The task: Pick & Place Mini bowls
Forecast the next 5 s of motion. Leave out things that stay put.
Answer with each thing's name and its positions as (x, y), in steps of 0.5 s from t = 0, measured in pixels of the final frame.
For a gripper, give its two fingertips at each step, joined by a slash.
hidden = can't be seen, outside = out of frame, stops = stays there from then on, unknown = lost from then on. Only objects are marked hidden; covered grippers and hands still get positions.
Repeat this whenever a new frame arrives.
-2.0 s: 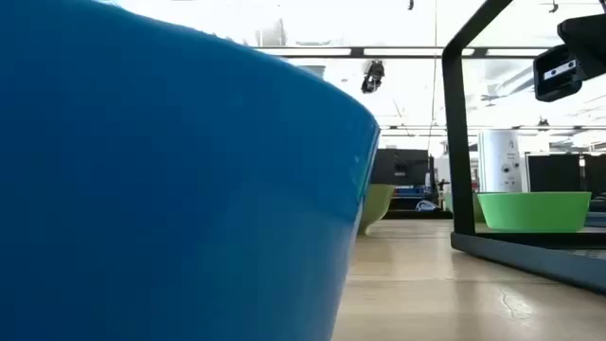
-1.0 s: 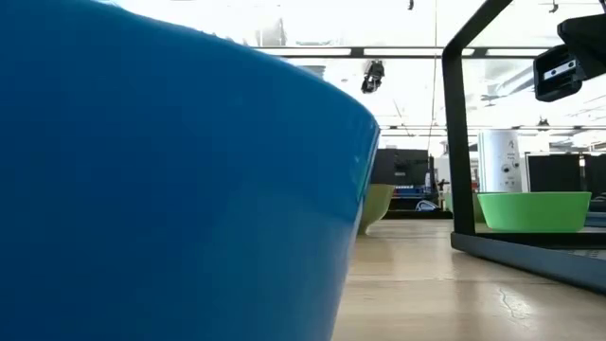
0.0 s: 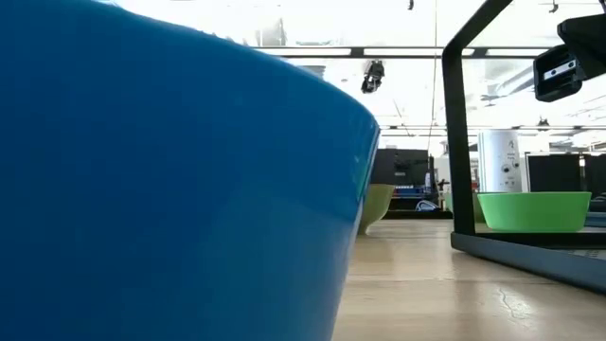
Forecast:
robot's left gripper: (140, 75)/(140, 75) (140, 75)/(140, 75) (140, 75)/(140, 75) (140, 75)/(140, 75) (140, 75)/(140, 75) (141, 66)/(141, 66) (152, 58)/(152, 58) (176, 34)/(176, 34) (194, 37)/(194, 37) (214, 34)/(214, 34) (221, 26)/(221, 26)
robot's right gripper: (564, 27)/(563, 27) outside outside outside outside (501, 7)/(501, 7) outside outside outside outside outside

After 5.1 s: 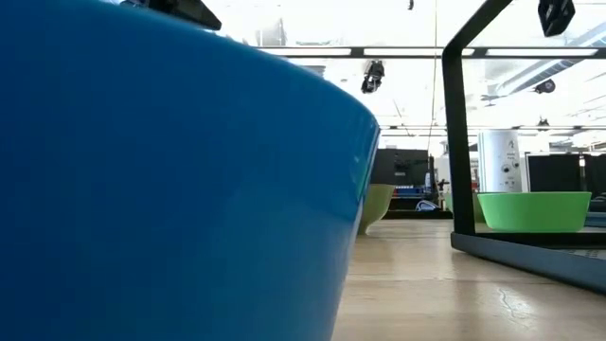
robot's right gripper: outside (477, 20)/(477, 20) (447, 74)/(447, 74) (443, 125)/(443, 125) (449, 157)/(449, 157) (444, 167)/(444, 167) (436, 170)/(446, 169) (447, 196)/(460, 193) (452, 217)/(463, 213) (459, 214)/(461, 213) (459, 209)/(460, 209)

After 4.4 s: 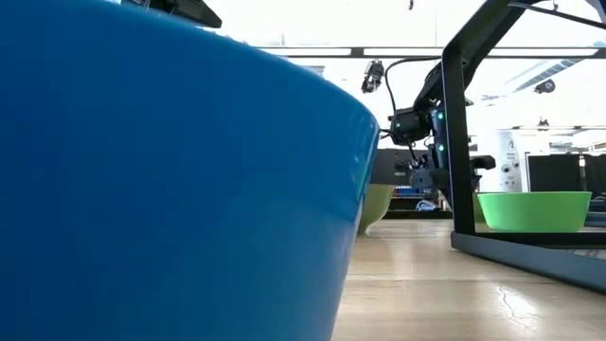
pale green ceramic bowl: (476, 207) (475, 201) (474, 195) (484, 179) (501, 154) (518, 130) (540, 89) (581, 53) hidden hidden hidden
robot's right gripper: (457, 215)/(462, 213) (459, 211)/(460, 210) (456, 200)/(456, 200) (462, 193)/(462, 193) (475, 158)/(475, 158) (521, 128)/(521, 128) (542, 82)/(542, 82) outside outside outside outside

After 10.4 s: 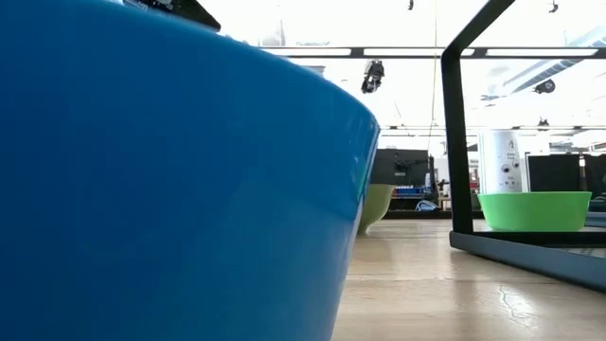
bright green plastic bowl: (534, 212) (534, 212) (534, 212) (534, 212) (534, 212) (534, 212) (534, 212) (533, 204) (532, 184) (531, 164) (573, 127)
robot's right gripper: outside outside outside outside (601, 33)/outside (504, 109)/(513, 110) (500, 173)/(508, 171) (505, 198)/(513, 197) (521, 213)/(522, 212) (504, 177)/(504, 177) (569, 103)/(569, 103)

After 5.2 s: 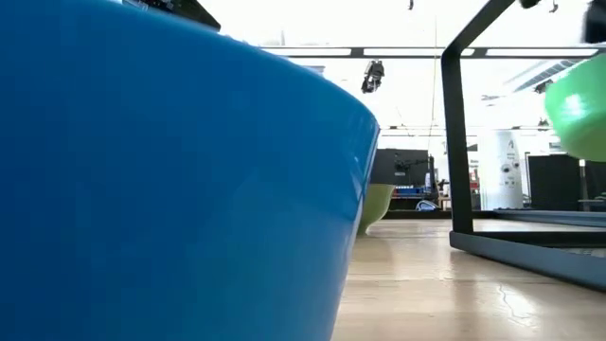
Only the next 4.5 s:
robot's left gripper: (221, 28)/(221, 28) (221, 28)/(221, 28) (220, 28)/(220, 28) (221, 28)/(221, 28) (221, 28)/(221, 28) (221, 28)/(221, 28) (221, 28)/(221, 28) (219, 31)/(219, 31) (220, 32)/(220, 32) (229, 40)/(229, 40)

